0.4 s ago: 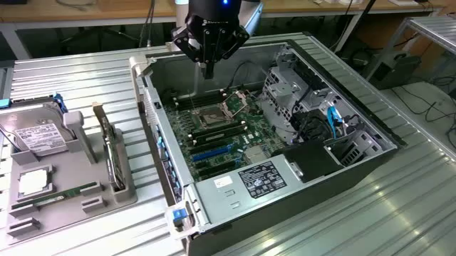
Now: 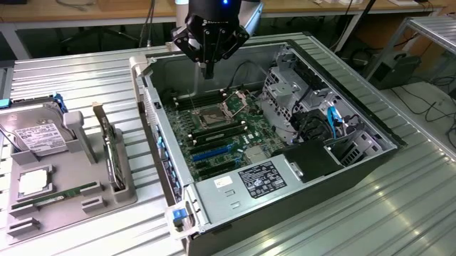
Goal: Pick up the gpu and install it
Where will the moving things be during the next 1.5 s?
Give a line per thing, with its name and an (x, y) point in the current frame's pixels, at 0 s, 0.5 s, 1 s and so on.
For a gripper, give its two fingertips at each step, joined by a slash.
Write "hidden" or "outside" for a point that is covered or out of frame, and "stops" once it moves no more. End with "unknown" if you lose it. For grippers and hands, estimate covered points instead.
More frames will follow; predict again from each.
gripper: (247, 77)/(247, 77) (247, 77)/(247, 77) (244, 78)/(244, 78) (234, 80)/(234, 80)

